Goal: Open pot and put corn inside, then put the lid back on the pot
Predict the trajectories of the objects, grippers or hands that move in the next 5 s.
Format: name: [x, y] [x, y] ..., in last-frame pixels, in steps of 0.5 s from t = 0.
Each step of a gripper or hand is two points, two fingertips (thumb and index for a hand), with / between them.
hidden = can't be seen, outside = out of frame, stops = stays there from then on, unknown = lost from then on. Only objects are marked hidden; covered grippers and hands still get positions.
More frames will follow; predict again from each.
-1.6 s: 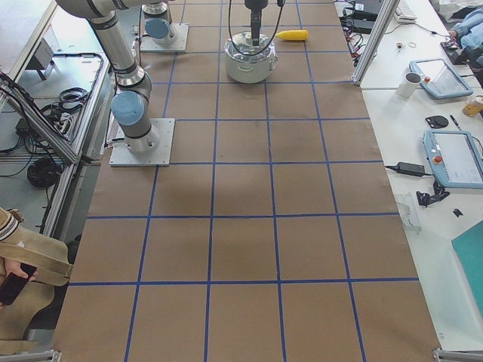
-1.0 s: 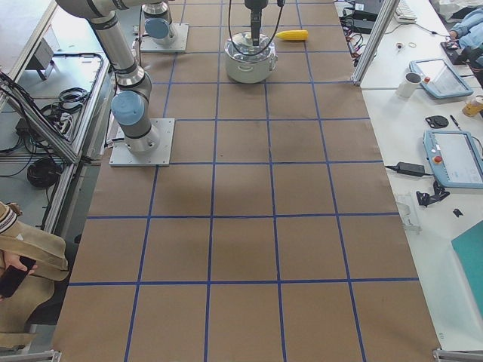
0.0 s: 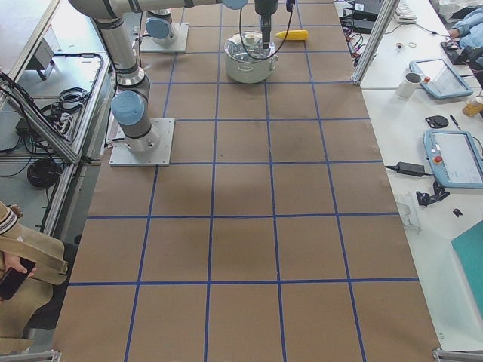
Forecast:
yellow corn cob: [292, 35] [292, 35] [292, 35] [292, 35] [292, 35] [293, 35] [293, 32] [292, 27] [292, 21] [287, 19] [279, 18]
glass pot lid: [250, 47] [250, 47] [250, 47] [250, 47] [250, 47] [250, 47] [251, 46] [255, 43] [258, 41] [255, 42] [247, 46]
robot's left gripper: outside/[280, 3] [288, 10]/[287, 19] [291, 24]/[290, 33] [289, 29]/[288, 38] [287, 29]/[289, 38] [288, 29]/[290, 38] [288, 31]/[291, 39] [287, 36]/[290, 42] [288, 32]/[290, 35] [284, 15]/[285, 18] [280, 15]/[281, 18]
robot's right gripper: [266, 32]/[266, 47] [266, 23]/[266, 37] [259, 25]/[257, 37] [256, 34]/[254, 45] [255, 37]/[254, 47] [254, 38]/[253, 46] [253, 39]/[253, 46] [254, 38]/[253, 44] [262, 31]/[261, 37] [262, 31]/[262, 38] [249, 34]/[249, 42]

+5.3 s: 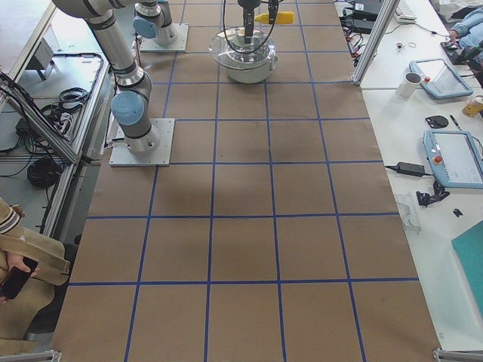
yellow corn cob: [275, 18] [263, 28] [252, 38] [251, 43] [251, 53] stops
glass pot lid: [242, 48] [241, 48] [241, 48] [241, 48] [241, 48] [241, 48] [241, 48] [246, 47] [250, 45] stops
robot's left gripper: [270, 23]/[270, 27] [256, 38]/[255, 42] [249, 45]/[248, 49] [249, 45]/[248, 50] [252, 36]/[251, 47] [265, 8]/[267, 17] outside outside stops
robot's right gripper: [248, 35]/[248, 42] [247, 35]/[247, 42] [246, 35]/[247, 43] [246, 35]/[247, 43] [246, 35]/[247, 43] [246, 36]/[247, 43] [247, 36]/[247, 43] [251, 28]/[250, 34] [256, 31]/[255, 37] [258, 35]/[258, 41] [256, 37]/[255, 43]

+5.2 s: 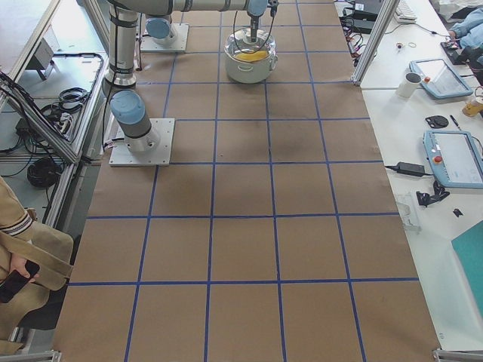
hand on the right: [29, 276]/[38, 275] [38, 254]/[46, 256] [44, 234]/[51, 238] [43, 230]/[48, 234] [40, 230]/[45, 234] [39, 233]/[45, 237] stops
hand on the left: outside [10, 261]/[12, 279] [18, 243]/[22, 258] [18, 240]/[22, 254] [16, 240]/[20, 254] stops
robot's right gripper: [254, 37]/[254, 43] [254, 38]/[253, 44] [254, 39]/[253, 45] [254, 40]/[253, 46] [256, 35]/[254, 45] [263, 23]/[262, 36] [265, 25]/[261, 41] [260, 30]/[259, 46] [258, 30]/[257, 45] stops

